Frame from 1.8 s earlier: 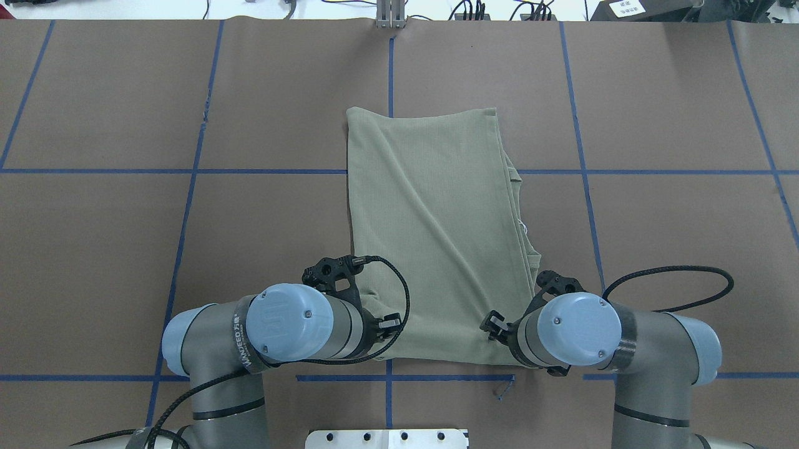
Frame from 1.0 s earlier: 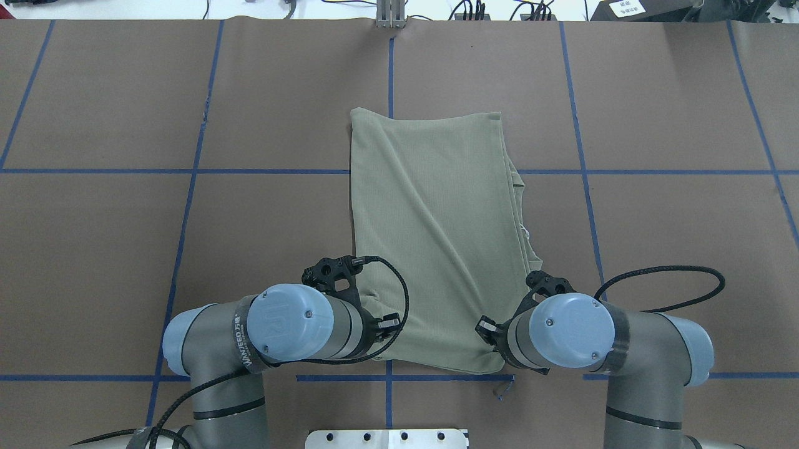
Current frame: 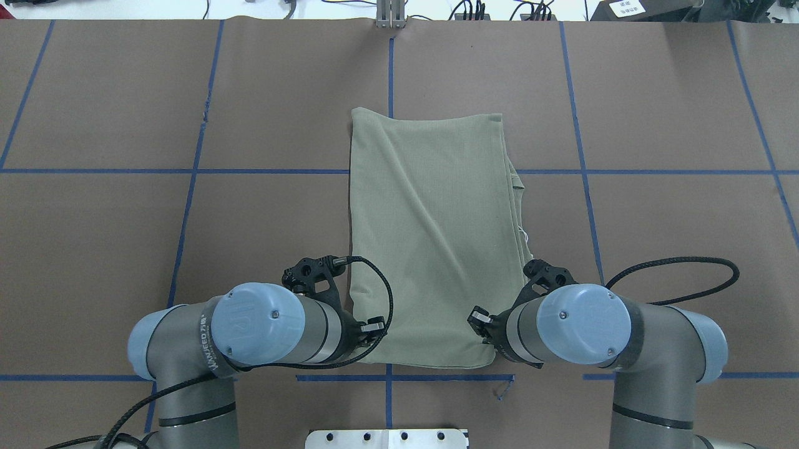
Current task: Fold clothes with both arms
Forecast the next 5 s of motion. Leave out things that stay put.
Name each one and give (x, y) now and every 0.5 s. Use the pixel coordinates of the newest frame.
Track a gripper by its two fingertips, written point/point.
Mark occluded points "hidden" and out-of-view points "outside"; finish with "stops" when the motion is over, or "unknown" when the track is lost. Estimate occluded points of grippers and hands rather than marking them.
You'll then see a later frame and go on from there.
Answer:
olive green shirt: (437, 241) (426, 268) (414, 297) (415, 279) (417, 263) (418, 253) (417, 244) (418, 236) (418, 236) (421, 232) (426, 225)
robot's left gripper: (366, 339)/(367, 339) (350, 357)/(351, 357) (322, 394)/(323, 394) (341, 370)/(342, 370) (348, 276)/(349, 275) (357, 232)/(358, 231) (350, 167)/(354, 165) (307, 139)/(345, 124) (277, 150)/(322, 137) (232, 148)/(278, 141) (216, 146)/(263, 139)
robot's right gripper: (487, 339)/(490, 341) (460, 364)/(463, 366) (455, 391)/(459, 393) (454, 335)/(458, 337) (465, 262)/(468, 265) (460, 235)/(463, 238) (469, 194)/(477, 200) (484, 147)/(521, 172) (477, 145)/(519, 169) (429, 197)/(476, 206) (400, 223)/(445, 220)

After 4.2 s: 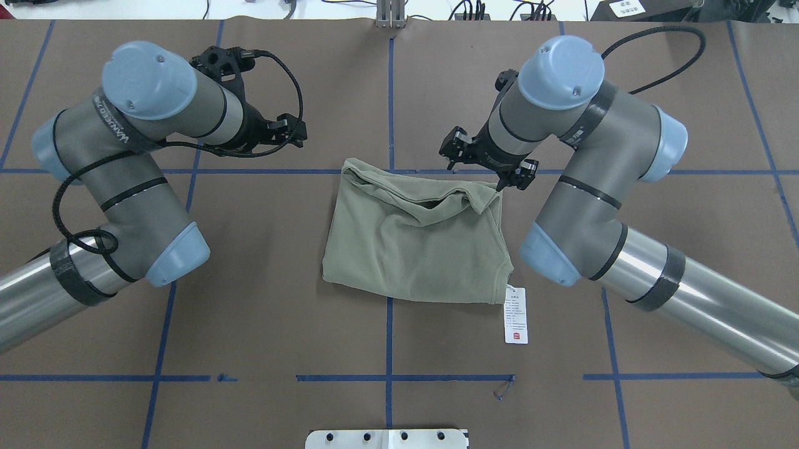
olive green shirt: (418, 236) (423, 228) (428, 221) (433, 213) (436, 211) stops
robot's left gripper: (253, 151)/(299, 142) (220, 146)/(267, 139) (215, 147)/(263, 140) (217, 148)/(266, 141) (218, 149)/(267, 142) (199, 141)/(249, 135) (56, 135)/(111, 142) outside outside outside outside
robot's right gripper: (452, 167)/(497, 186) (412, 221)/(459, 222) (402, 213)/(446, 208) (442, 176)/(484, 168) (464, 140)/(507, 132) (496, 104)/(540, 97) (608, 85)/(653, 75) (765, 102)/outside outside outside outside

